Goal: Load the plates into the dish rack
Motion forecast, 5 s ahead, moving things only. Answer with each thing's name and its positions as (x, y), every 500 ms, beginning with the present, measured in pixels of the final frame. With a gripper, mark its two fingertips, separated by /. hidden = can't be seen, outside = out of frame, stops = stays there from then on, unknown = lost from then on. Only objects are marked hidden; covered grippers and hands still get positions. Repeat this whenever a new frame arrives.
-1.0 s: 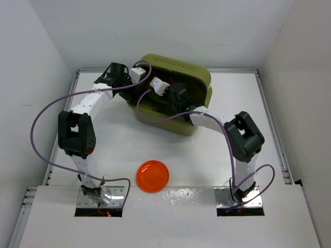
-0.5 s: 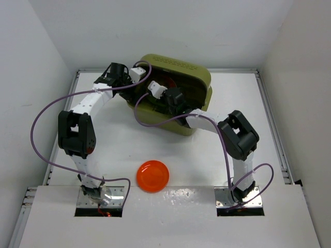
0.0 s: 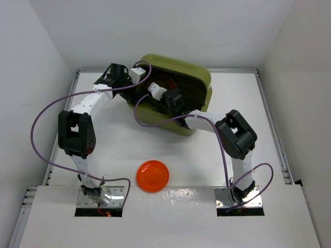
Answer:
orange plate: (153, 176) (153, 176) (153, 176) (153, 176) (153, 176) (153, 176) (152, 177) (149, 174) (147, 148) (151, 107) (158, 92)
robot's left gripper: (129, 92)/(141, 102) (130, 92)/(142, 101) (130, 93)/(142, 102) (129, 93)/(141, 102) (127, 90)/(140, 99) (119, 84)/(134, 94) (113, 101)/(129, 110) (111, 105)/(127, 114) (110, 104)/(127, 113) (108, 99)/(125, 107) (117, 93)/(132, 100)
robot's right gripper: (167, 94)/(170, 90) (164, 97)/(171, 87) (159, 92)/(169, 80) (151, 96)/(162, 81) (156, 129)/(165, 117) (157, 160)/(166, 150) (160, 171)/(166, 165) (161, 167)/(161, 167) (156, 142)/(156, 142) (166, 77)/(166, 77) (166, 85)/(166, 85)

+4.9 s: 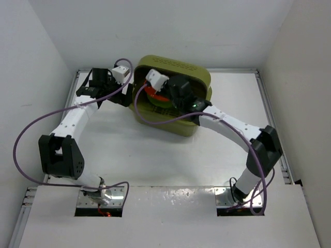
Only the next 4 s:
orange plate: (158, 92) hidden hidden (159, 103) stops
robot's left gripper: (116, 93)/(131, 100) (119, 94)/(133, 101) (120, 94)/(134, 101) (120, 94)/(134, 101) (120, 94)/(134, 101) (120, 94)/(134, 101) (116, 94)/(131, 100) (106, 98)/(123, 106) (96, 123)/(113, 129)
robot's right gripper: (167, 81)/(167, 81) (165, 85)/(165, 85) (166, 94)/(166, 94) (165, 95)/(165, 95) (165, 97)/(168, 93) (162, 95)/(169, 85) (173, 89)/(190, 80) (216, 112)/(234, 117) (221, 139)/(238, 150)

